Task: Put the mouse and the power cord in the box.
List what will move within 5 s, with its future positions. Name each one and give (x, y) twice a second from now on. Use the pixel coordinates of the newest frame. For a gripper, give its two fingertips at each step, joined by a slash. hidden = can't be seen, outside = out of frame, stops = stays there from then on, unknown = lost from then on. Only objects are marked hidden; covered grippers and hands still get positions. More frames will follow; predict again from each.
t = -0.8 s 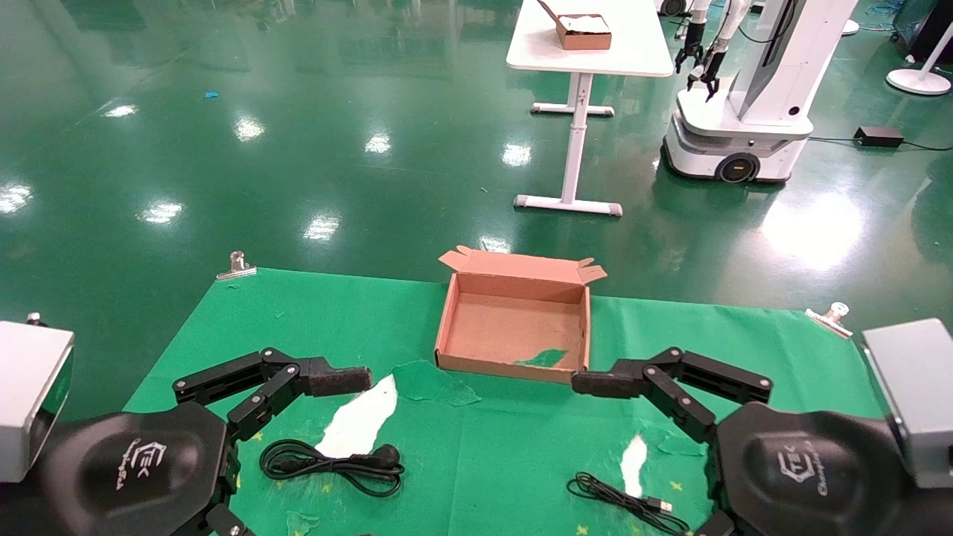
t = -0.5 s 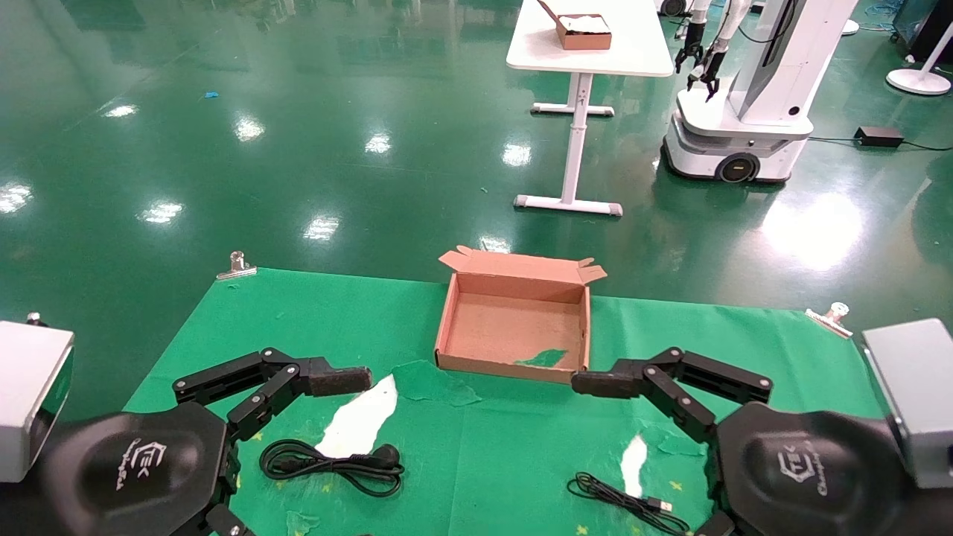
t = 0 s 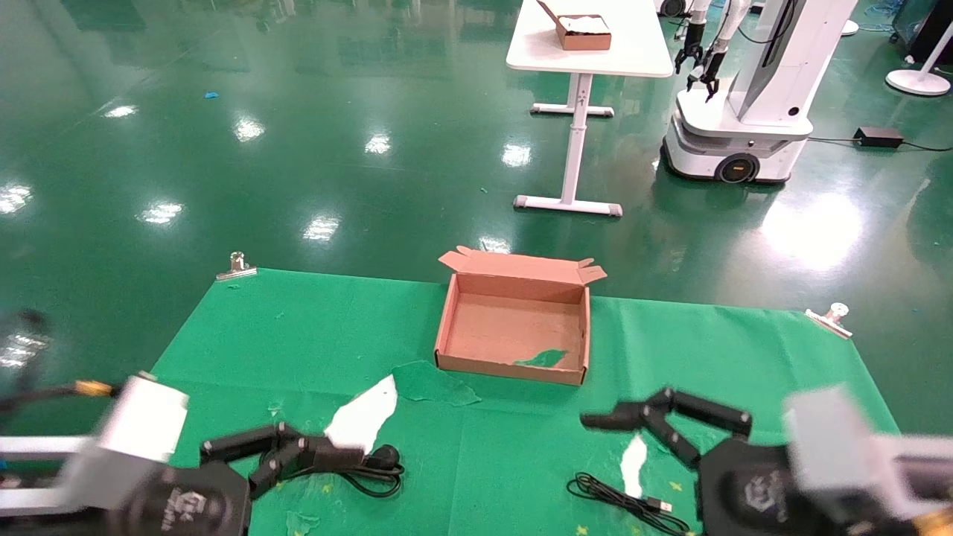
black coiled power cord: (332, 467) (332, 467) (332, 467) (332, 467) (332, 467) (332, 467) (332, 467) (332, 465) (331, 457) (329, 448) (414, 365)
black wired mouse: (728, 517) (728, 517) (728, 517) (728, 517) (728, 517) (728, 517) (728, 517) (728, 517) (728, 516) (728, 515) (709, 448)
robot's left gripper: outside/(363, 472) outside/(345, 461) (345, 525)/(342, 460) (335, 490)/(334, 433) (333, 481)/(330, 426) (332, 481)/(330, 426) (332, 481)/(330, 426) (334, 477)/(332, 430) (336, 467)/(335, 441) (337, 455)/(336, 446) (375, 385)/(375, 377)
robot's right gripper: (589, 530)/(598, 422) outside/(630, 448) outside/(636, 455) outside/(662, 459) outside/(665, 469) (626, 509)/(627, 445) (618, 504)/(622, 444) (618, 500)/(620, 447) (615, 490)/(617, 458) (614, 479)/(615, 469) (625, 427)/(625, 422)

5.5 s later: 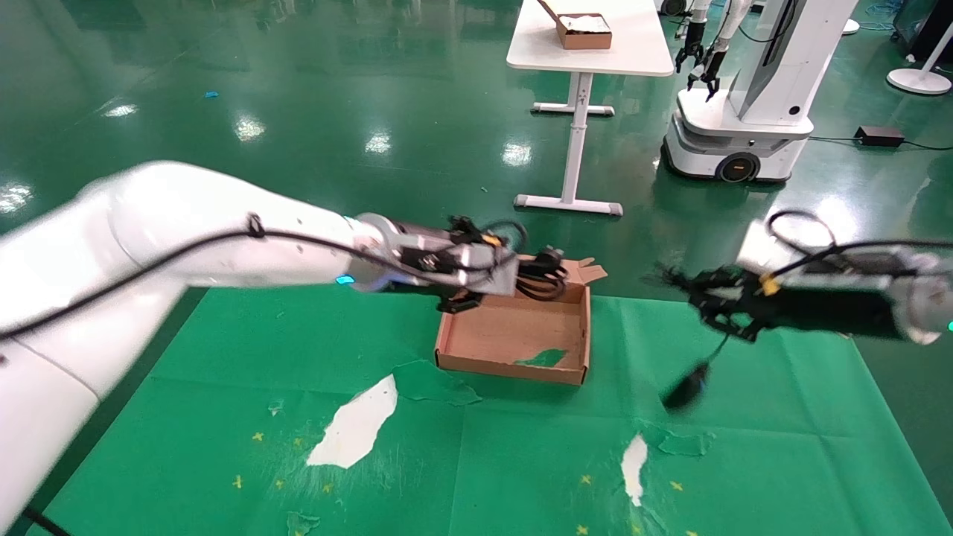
black coiled power cord: (505, 277) (508, 302) (508, 334) stops
black wired mouse: (688, 377) (745, 386) (681, 330) (588, 307) (548, 327) (530, 341) stops
robot's left gripper: (478, 292)/(479, 284) (494, 294)/(497, 286) (476, 278)/(481, 260) (345, 231)/(350, 191) (313, 235)/(318, 181) (311, 236)/(316, 180) (312, 236)/(317, 180) (312, 236)/(317, 180) (312, 237)/(317, 180) (346, 288)/(346, 233) (416, 377)/(405, 321)
robot's right gripper: (683, 299)/(685, 294) (707, 276)/(709, 272) (670, 248)/(672, 243) (574, 220)/(576, 215) (501, 260)/(503, 256) (534, 282)/(536, 278) (530, 285)/(536, 273) (523, 301)/(538, 271) (519, 317)/(548, 273) (529, 335)/(561, 280) (552, 403)/(576, 319)

